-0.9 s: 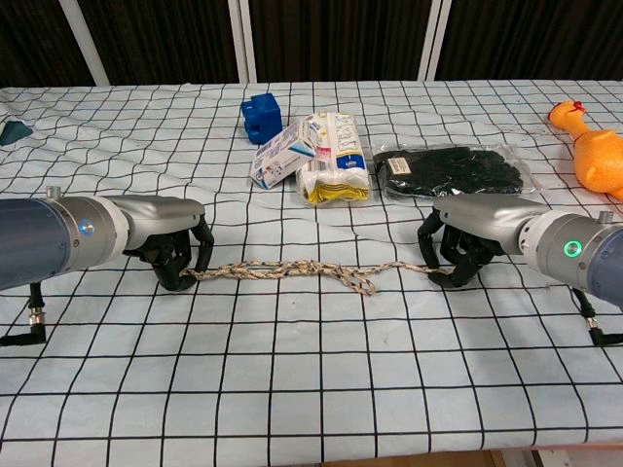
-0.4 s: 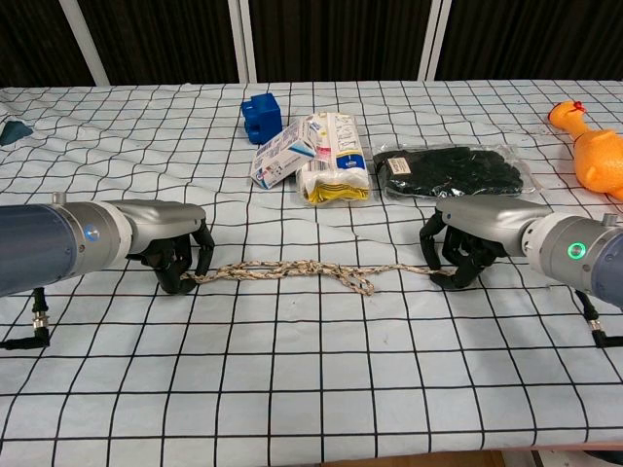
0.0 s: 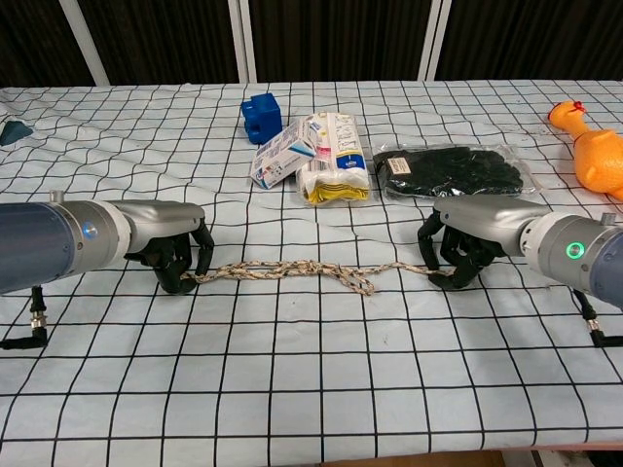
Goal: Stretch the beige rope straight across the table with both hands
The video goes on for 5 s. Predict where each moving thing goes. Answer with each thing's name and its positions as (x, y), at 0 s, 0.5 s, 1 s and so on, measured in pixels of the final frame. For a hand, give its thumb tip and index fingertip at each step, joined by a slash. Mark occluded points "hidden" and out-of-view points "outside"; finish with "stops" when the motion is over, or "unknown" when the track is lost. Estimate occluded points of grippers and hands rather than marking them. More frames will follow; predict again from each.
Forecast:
beige braided rope: (310, 272) (312, 270) (332, 186) (334, 198) (335, 193) (337, 211) (341, 246) (347, 253) stops
left robot hand: (200, 275)/(191, 285) (198, 264)/(189, 272) (160, 171)/(150, 180) (85, 128)/(73, 135) (48, 140)/(36, 147) (46, 173)/(34, 180) (56, 206)/(44, 214) (65, 223)/(54, 230) (83, 204)/(38, 260) (41, 131)/(18, 176) outside
right robot hand: (434, 269)/(435, 279) (440, 255)/(443, 265) (526, 186)/(527, 196) outside outside outside outside outside outside outside outside

